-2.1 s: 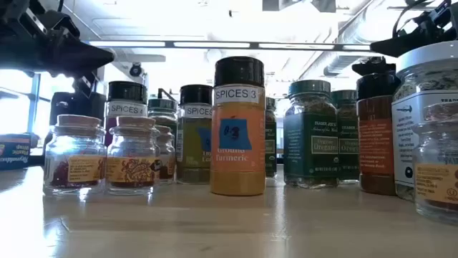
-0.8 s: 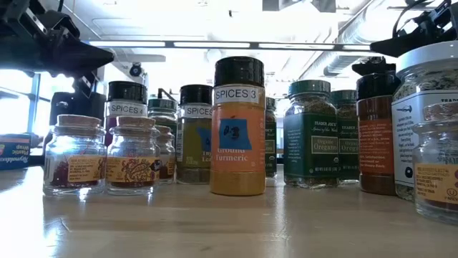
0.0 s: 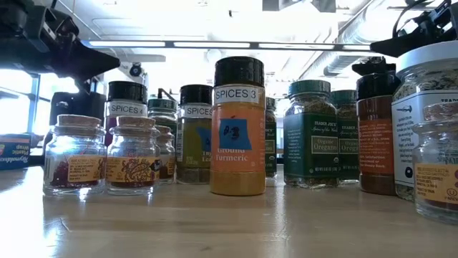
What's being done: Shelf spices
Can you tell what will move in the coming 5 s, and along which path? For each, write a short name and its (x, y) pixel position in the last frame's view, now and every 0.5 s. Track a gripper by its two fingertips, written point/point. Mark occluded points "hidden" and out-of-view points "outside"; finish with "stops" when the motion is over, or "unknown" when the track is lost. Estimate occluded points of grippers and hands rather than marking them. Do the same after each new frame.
white spice shaker: hidden hidden hidden hidden hidden hidden hidden hidden (306, 64) (283, 81) hidden
robot's left gripper: (122, 61)/(122, 61) (120, 62)/(120, 61) (120, 46)/(120, 46) stops
robot's right gripper: (368, 50)/(351, 68) outside outside outside outside (386, 56)/(363, 74) (371, 103)/(353, 113) (366, 119)/(350, 126) (323, 77)/(319, 85) (282, 70)/(284, 74) (293, 111)/(290, 112)

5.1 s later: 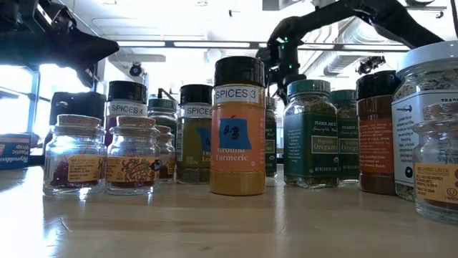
robot's right gripper: (292, 114)/(290, 115) (295, 117)/(293, 119) (302, 125)/(300, 127) (301, 122)/(298, 123) (298, 121)/(294, 122) (296, 88)/(293, 87) (351, 25)/(337, 46) (417, 70)/(405, 88) (423, 105)/(408, 119) (401, 115)/(393, 122) (312, 52)/(310, 61)

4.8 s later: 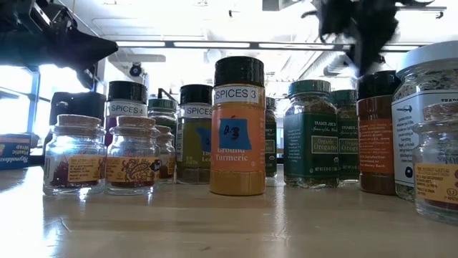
white-labelled spice jar: (360, 84) (298, 76) (291, 95) (290, 97) (290, 99) (291, 103) hidden hidden hidden hidden hidden
robot's right gripper: (355, 76)/(350, 87) (291, 75)/(288, 78) (289, 92)/(286, 94) (287, 91)/(283, 94) (289, 93)/(285, 96) (289, 97)/(285, 100) (291, 97)/(286, 100) (297, 96)/(292, 100) (302, 101)/(297, 107) (304, 109)/(299, 112) (301, 110)/(296, 113)

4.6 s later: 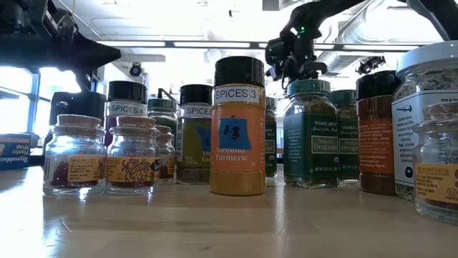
robot's right gripper: (305, 109)/(300, 113) (301, 111)/(296, 113) (301, 111)/(297, 113) (302, 111)/(298, 114) (302, 111)/(298, 114) (302, 111)/(298, 114) (304, 111)/(299, 112) (301, 103)/(298, 104) (303, 98)/(300, 101) (300, 111)/(300, 111) (299, 112)/(299, 113)

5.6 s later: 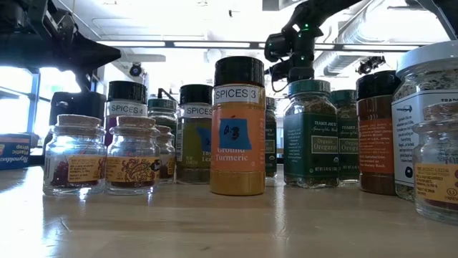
robot's right gripper: (298, 113)/(298, 113) (297, 101)/(297, 101) (291, 93)/(291, 93) (293, 103)/(299, 105) (292, 111)/(300, 114) (290, 111)/(300, 113) (278, 87)/(285, 93) (276, 108)/(277, 109) (289, 123)/(289, 123) (277, 108)/(277, 108) (259, 55)/(259, 55)

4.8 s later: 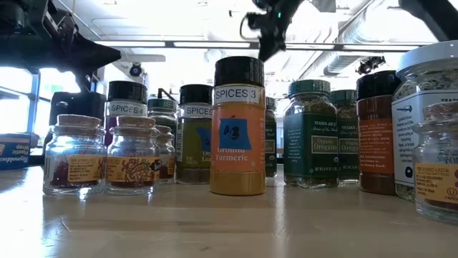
robot's right gripper: (257, 64)/(257, 64) (289, 51)/(289, 51) (335, 21)/(332, 27) outside/(388, 39) outside/(421, 68) outside/(400, 84) outside/(416, 109) outside/(421, 113) (392, 111)/(377, 117) (403, 63)/(374, 82) (435, 95)/(386, 108)

